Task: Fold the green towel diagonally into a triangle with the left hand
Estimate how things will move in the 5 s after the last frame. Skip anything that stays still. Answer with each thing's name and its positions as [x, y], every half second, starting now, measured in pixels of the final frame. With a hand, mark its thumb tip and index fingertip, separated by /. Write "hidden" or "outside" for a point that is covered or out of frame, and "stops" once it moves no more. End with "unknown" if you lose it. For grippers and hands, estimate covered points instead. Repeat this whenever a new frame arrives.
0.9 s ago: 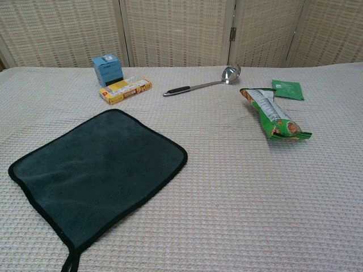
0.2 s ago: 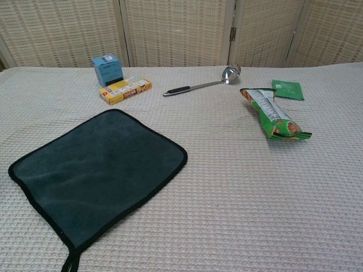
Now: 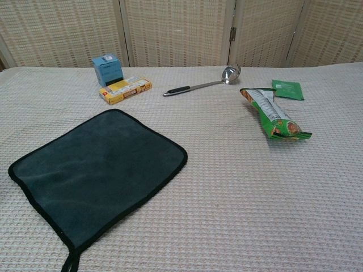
dark green and yellow towel: [95, 172] [95, 172] [95, 172] [95, 172] [95, 172] [95, 172] [95, 172] [94, 172] [94, 172] [95, 166] [93, 164]
left robot hand: outside [74, 121]/[84, 110] [102, 104]/[111, 101] [109, 110]/[120, 105] [111, 113]/[122, 108] [109, 116]/[119, 110] [109, 117]/[116, 113] [104, 118]/[108, 116] [104, 115]/[107, 113] [99, 94]/[102, 91] [78, 92]/[81, 89]

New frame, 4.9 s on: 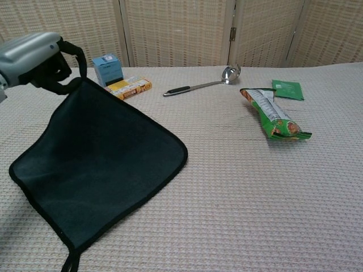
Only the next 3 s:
dark green and yellow towel: [93, 160] [92, 177] [90, 186] [88, 188] stops
left robot hand: [81, 80]/[84, 76] [66, 143]/[71, 139] [55, 185]/[60, 181] [54, 207]/[59, 203] [54, 222]/[60, 218] [49, 240]/[65, 200] [41, 256]/[75, 162]

